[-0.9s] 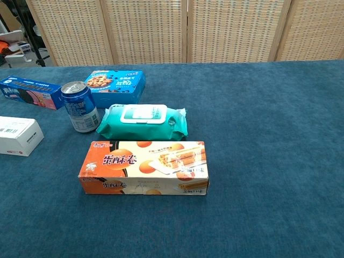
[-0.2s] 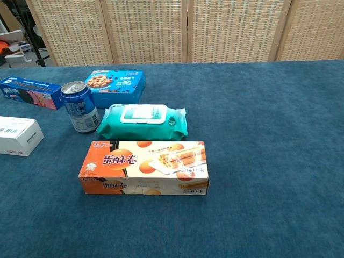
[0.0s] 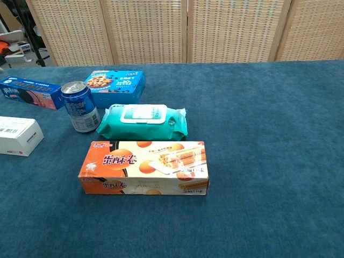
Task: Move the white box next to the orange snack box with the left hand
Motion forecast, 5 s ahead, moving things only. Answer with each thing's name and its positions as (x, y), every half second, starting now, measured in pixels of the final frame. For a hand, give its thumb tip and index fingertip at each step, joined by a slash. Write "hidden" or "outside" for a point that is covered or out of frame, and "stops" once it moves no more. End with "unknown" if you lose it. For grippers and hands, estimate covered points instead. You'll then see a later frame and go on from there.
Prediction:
white stapler box: (12, 135) (12, 135) (10, 138) (6, 119) (3, 123) (6, 147) (6, 156) (5, 156) (5, 156) (6, 157) (17, 124)
left robot hand: (0, 110)/(2, 70) (2, 141)/(30, 104) (7, 153)/(33, 126) (0, 134)/(18, 105) outside (0, 145)/(12, 102) outside (0, 142)/(4, 95) (0, 148)/(12, 106) (0, 154)/(6, 122) outside

